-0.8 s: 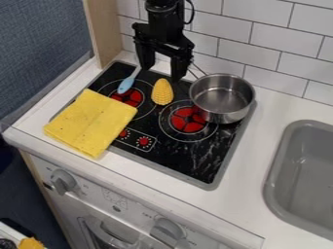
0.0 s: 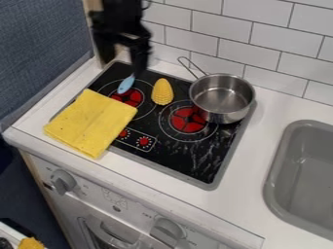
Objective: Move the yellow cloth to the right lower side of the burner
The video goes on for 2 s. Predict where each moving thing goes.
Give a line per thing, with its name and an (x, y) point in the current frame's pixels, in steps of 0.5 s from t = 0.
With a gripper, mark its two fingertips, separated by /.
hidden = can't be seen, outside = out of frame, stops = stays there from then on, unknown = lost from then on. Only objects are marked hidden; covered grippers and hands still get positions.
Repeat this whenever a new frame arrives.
yellow cloth: (91, 122) (93, 123) (96, 125) (132, 137) (177, 153)
black robot gripper: (107, 62)/(138, 76) (97, 82)/(128, 95) (88, 103)/(117, 114) (120, 120)/(149, 134) (165, 134)/(195, 150)

